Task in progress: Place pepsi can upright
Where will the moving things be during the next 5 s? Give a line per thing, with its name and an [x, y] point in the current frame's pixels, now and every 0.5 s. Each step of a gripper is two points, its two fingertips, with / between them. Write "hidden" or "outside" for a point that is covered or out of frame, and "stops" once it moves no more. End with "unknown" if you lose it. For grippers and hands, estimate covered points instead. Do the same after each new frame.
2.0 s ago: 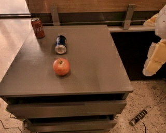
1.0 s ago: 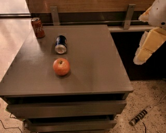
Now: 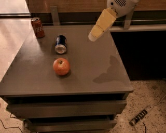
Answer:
robot gripper with yellow fingers: [92, 39]/[113, 16] [80, 35]/[110, 21] [78, 34]/[110, 22] [72, 31]/[106, 21] [63, 30]/[99, 22] [55, 30]/[92, 23] [51, 31]/[87, 25] [50, 34]/[84, 30] [49, 38]/[82, 34] [50, 41]/[81, 37] [51, 43]/[79, 40]

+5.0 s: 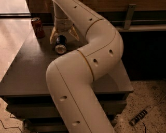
blue pepsi can: [61, 45] [62, 44] [63, 43] [64, 41] [65, 38] [66, 34] [68, 28] [70, 23] [69, 19] [67, 21] [65, 23]
robot gripper with yellow fingers: [51, 43]/[79, 40] [54, 43]/[75, 41] [56, 44]/[72, 41] [58, 43]/[70, 41] [58, 39]/[71, 38] [59, 35]/[72, 33] [61, 29]/[74, 26] [62, 24]/[75, 21] [61, 20]/[72, 16] [59, 23]/[69, 17] [58, 24]/[67, 17]

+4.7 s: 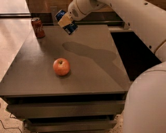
blue pepsi can: [66, 22] [65, 23] [63, 24] [63, 26] [65, 29] [66, 32] [66, 34] [67, 36] [67, 36] stops
robot gripper with yellow fingers: [59, 24]/[68, 17] [58, 25]/[66, 17] [57, 26]/[64, 17] [57, 28]/[63, 19] [59, 31]/[65, 22] [61, 34]/[66, 25] [61, 35]/[66, 27] [61, 36]/[67, 29] [62, 37]/[67, 30] [62, 38]/[68, 31] [62, 39]/[68, 31]

